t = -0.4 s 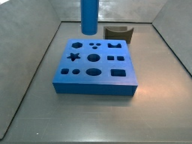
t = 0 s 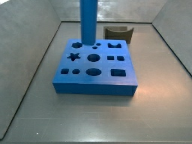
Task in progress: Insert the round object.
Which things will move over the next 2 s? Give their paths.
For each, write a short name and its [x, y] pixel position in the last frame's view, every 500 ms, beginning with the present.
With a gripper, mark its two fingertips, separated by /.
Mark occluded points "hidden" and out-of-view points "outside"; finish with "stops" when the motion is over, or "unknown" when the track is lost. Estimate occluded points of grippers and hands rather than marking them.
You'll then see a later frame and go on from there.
blue cylindrical peg: [88, 14] [98, 28] [97, 33] [91, 33] [95, 36]
robot gripper: outside [88, 17]/[108, 18] [88, 23]/[107, 24] [81, 24]/[100, 25] [86, 26]/[104, 28]

